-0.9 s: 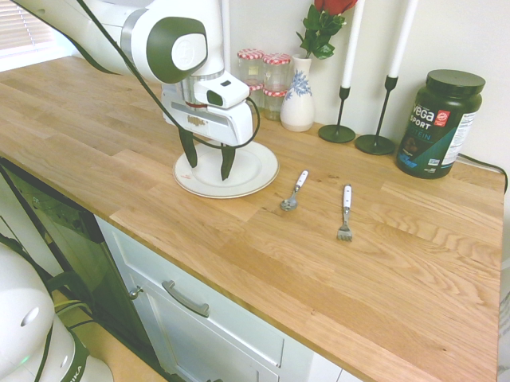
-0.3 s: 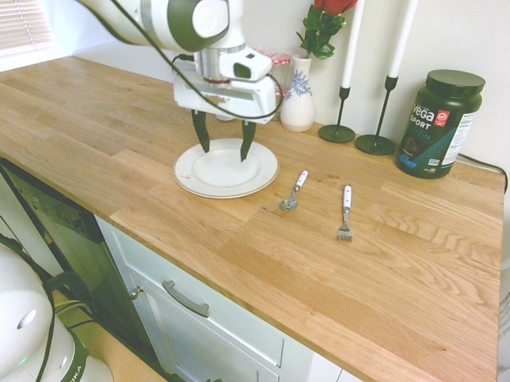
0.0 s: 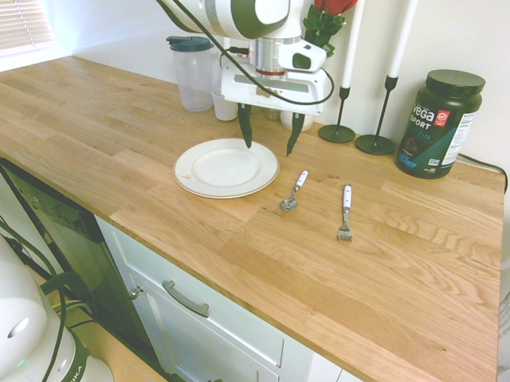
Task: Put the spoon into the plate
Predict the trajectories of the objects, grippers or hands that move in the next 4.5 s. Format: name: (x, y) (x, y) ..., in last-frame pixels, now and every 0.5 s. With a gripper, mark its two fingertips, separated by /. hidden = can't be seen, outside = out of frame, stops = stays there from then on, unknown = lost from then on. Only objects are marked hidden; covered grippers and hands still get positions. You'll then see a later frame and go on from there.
white-handled metal spoon: (295, 191) (295, 191) (295, 191) (295, 191) (292, 190) (287, 189) (275, 164) (248, 153) (215, 161) (197, 166)
robot gripper: (249, 147)/(288, 155) (277, 170)/(314, 178) (282, 179)/(318, 187) (283, 182)/(309, 187) (285, 183)/(298, 186) (287, 183)/(295, 185) (278, 155)/(286, 157) (252, 144)/(260, 146) (220, 153)/(227, 156) (202, 158)/(210, 161)

